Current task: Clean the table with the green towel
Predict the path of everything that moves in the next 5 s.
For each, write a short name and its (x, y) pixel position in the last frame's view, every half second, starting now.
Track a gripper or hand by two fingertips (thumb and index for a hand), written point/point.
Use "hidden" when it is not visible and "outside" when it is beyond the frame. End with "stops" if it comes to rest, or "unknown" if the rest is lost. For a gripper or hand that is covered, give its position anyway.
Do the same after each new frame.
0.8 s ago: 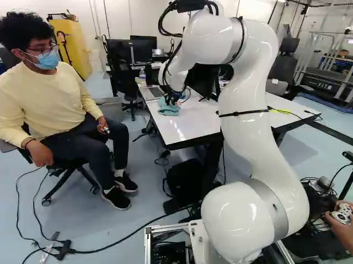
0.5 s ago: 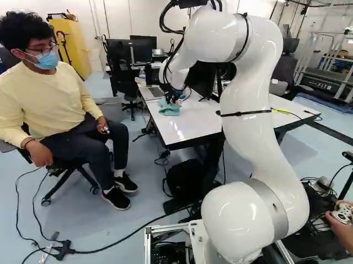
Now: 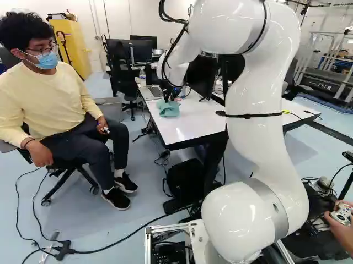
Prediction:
green towel: (168, 108) (168, 107) (167, 108) (167, 109) (167, 110) (167, 111) (169, 116) (171, 125) (173, 133) stops
operator's hand: (337, 205)/(326, 212) (336, 205)/(325, 212) (335, 205)/(325, 213) (334, 205)/(324, 213) (334, 205)/(324, 213) (335, 205)/(325, 213) (334, 207)/(325, 214) (337, 213)/(326, 216) (340, 217)/(327, 217) stops
robot's right gripper: (166, 103)/(169, 103) (165, 102)/(168, 102) (163, 102)/(167, 101) (163, 103)/(166, 103) (163, 104)/(167, 103) (163, 105)/(167, 104) (165, 109)/(169, 108) (168, 111)/(172, 110) (161, 111)/(180, 108) (159, 110)/(183, 107) (160, 111)/(183, 108)

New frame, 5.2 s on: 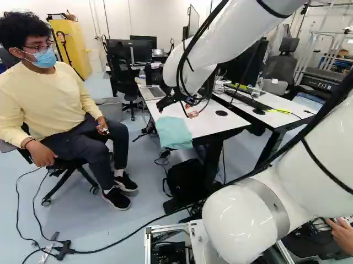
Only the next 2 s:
masked person's left hand: (57, 156)/(54, 164) (58, 156)/(54, 164) (58, 156)/(55, 164) (74, 150)/(74, 161) (87, 145)/(89, 158)
robot's right gripper: (161, 111)/(184, 108) (164, 113)/(187, 110) (168, 115)/(191, 112) (173, 117)/(196, 115) (177, 119)/(201, 117)

